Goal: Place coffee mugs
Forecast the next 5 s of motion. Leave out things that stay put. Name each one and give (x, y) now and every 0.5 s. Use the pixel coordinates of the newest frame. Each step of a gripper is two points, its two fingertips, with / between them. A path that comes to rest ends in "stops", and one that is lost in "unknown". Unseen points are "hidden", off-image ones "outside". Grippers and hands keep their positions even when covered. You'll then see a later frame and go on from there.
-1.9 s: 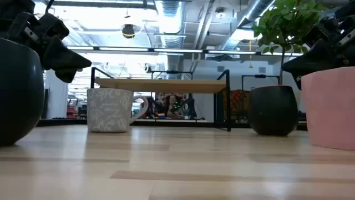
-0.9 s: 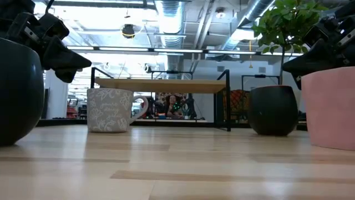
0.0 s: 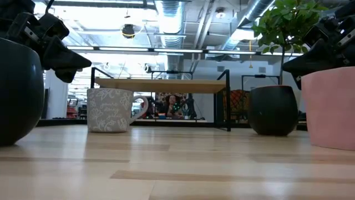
robot's left gripper: (89, 64)/(89, 64) (89, 64)/(89, 64) (89, 64)/(89, 64) (89, 64)/(89, 64) (89, 64)/(89, 64) (89, 64)/(89, 64) (89, 64)/(89, 64) (89, 64)/(89, 64) (94, 30)/(94, 30) (95, 25)/(95, 12) (107, 47)/(114, 29)

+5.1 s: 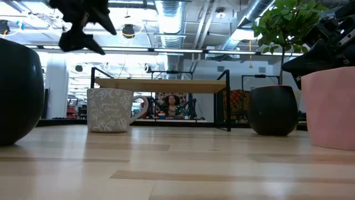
grey floral mug: (114, 111) (114, 111) (116, 110) (134, 65) (150, 31) (135, 62) (133, 64) (133, 66) (134, 70) stops
robot's left gripper: (105, 54)/(114, 36) (85, 90)/(103, 83) (92, 107)/(106, 103) (120, 66)/(120, 66) (136, 36)/(136, 36) (124, 60)/(124, 60) (123, 60)/(123, 60) (121, 61)/(121, 61) (120, 68)/(121, 68) (119, 68)/(123, 68) (119, 58)/(126, 57)

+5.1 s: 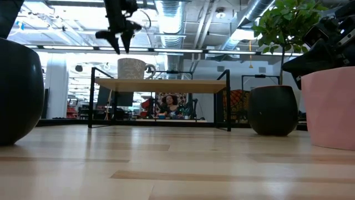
round black mug: (14, 92) (14, 92) (14, 92) (14, 92) (13, 90) (30, 73) (116, 27) (120, 47) (121, 58) (122, 61) (123, 61)
robot's left gripper: (121, 53)/(128, 51) (129, 8)/(134, 0) outside (26, 10)/outside (23, 72)/outside (34, 76)/(33, 76) (125, 20)/(125, 20) (116, 46)/(116, 46) (118, 55)/(118, 55) (120, 57)/(120, 57) (120, 57)/(122, 57)

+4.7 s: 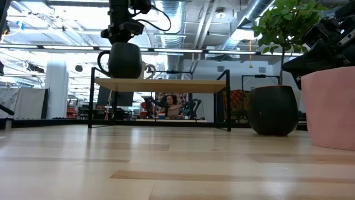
round black mug: (273, 111) (273, 111) (273, 111) (273, 111) (273, 111) (273, 111) (273, 111) (273, 111) (276, 108) (239, 57) (192, 24)
robot's left gripper: (121, 57)/(122, 57) (121, 55)/(124, 55) (135, 24)/(139, 20) outside outside outside outside outside stops
robot's right gripper: (285, 67)/(283, 69) (285, 67)/(283, 69) (285, 67)/(283, 69) (285, 67)/(283, 69) outside/(282, 0) outside (259, 21)/(260, 28) (278, 82)/(294, 84) (285, 102)/(294, 100) (275, 46)/(276, 47) (194, 28)/(195, 28)

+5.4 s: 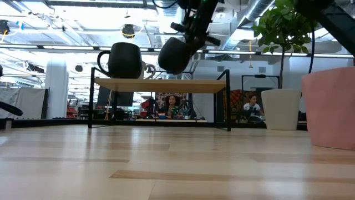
round black mug: (175, 56) (176, 61) (176, 66) (173, 67) (172, 68) (172, 68) (172, 68) (172, 68) (170, 68) (168, 68) (167, 68)
robot's right gripper: (186, 57)/(187, 58) (187, 60)/(189, 60) (189, 68)/(190, 68) (182, 65)/(186, 66) (178, 58)/(188, 62) (178, 52)/(187, 56) (195, 59)/(196, 59) (188, 64)/(188, 64) (185, 65)/(185, 65) (181, 63)/(181, 63) (203, 43)/(204, 44)

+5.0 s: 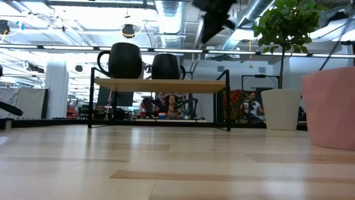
pink mug: (336, 108) (336, 108) (336, 108) (336, 108) (312, 84) (253, 24) (207, 46) (199, 60) (199, 67) (198, 68) (197, 69)
robot's right gripper: (203, 43)/(204, 44) outside (285, 11)/(288, 23) outside (346, 98)/(353, 98) (252, 15)/(252, 15) (209, 33)/(209, 33) (209, 57)/(209, 57) (208, 57)/(209, 58) (206, 57)/(207, 57) (205, 64)/(207, 64)

